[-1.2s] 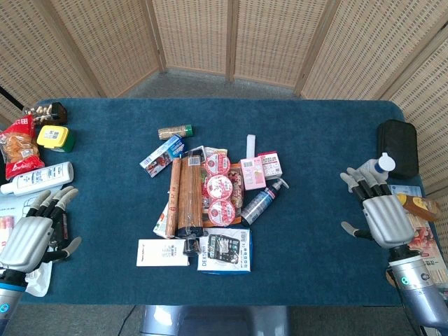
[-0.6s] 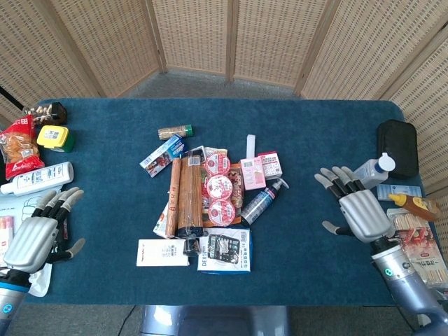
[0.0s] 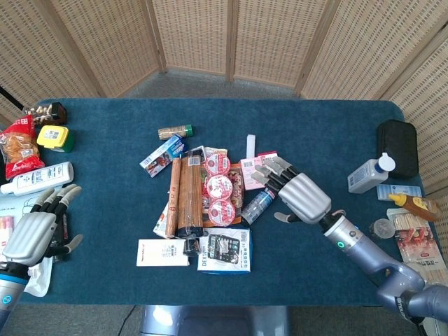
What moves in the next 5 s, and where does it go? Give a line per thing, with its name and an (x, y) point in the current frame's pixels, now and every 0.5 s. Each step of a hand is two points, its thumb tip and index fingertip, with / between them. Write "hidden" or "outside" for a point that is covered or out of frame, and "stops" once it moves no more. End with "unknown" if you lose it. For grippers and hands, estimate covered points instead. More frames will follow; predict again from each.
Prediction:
three-pack of red jelly cups: (219, 189) (219, 189) (219, 189) (219, 189) (219, 189) (219, 189) (219, 189) (228, 186) (240, 182) (249, 170) (250, 158)
left robot hand: (81, 236)/(81, 188) (81, 233)/(80, 185) (79, 232)/(77, 185) (78, 232)/(75, 185) (77, 233)/(73, 185) (74, 236)/(69, 188) (71, 237)/(65, 189) (73, 237)/(67, 188) (76, 236)/(71, 186) (79, 235)/(74, 186) (80, 235)/(76, 186)
right robot hand: (275, 214)/(252, 175) (242, 217)/(215, 187) (230, 220)/(194, 198) (234, 218)/(195, 199) (240, 215)/(202, 198) (235, 217)/(198, 207) (233, 214)/(193, 209) (239, 208)/(207, 205) (248, 202)/(222, 199) (256, 191)/(228, 188) (258, 181)/(228, 179)

